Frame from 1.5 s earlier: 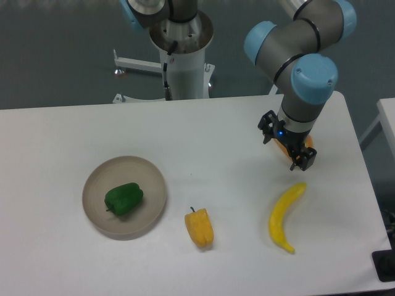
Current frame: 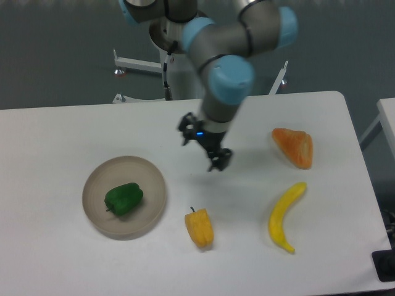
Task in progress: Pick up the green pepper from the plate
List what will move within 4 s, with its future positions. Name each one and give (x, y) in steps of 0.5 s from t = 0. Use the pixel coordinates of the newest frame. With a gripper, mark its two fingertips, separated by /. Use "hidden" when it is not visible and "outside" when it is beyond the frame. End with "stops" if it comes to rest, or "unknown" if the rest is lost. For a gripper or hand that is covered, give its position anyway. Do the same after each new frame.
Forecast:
green pepper: (124, 199) (124, 199) (124, 199) (125, 197) (145, 189) (189, 173) (233, 158) (259, 153) (269, 154)
robot gripper: (185, 144)/(210, 170) (148, 165)/(174, 188) (111, 186)/(139, 205) (116, 187)/(137, 203) (138, 181)/(156, 195) (182, 165)/(201, 180) (225, 149)/(245, 165) (252, 144)/(271, 161) (262, 145)/(280, 163)

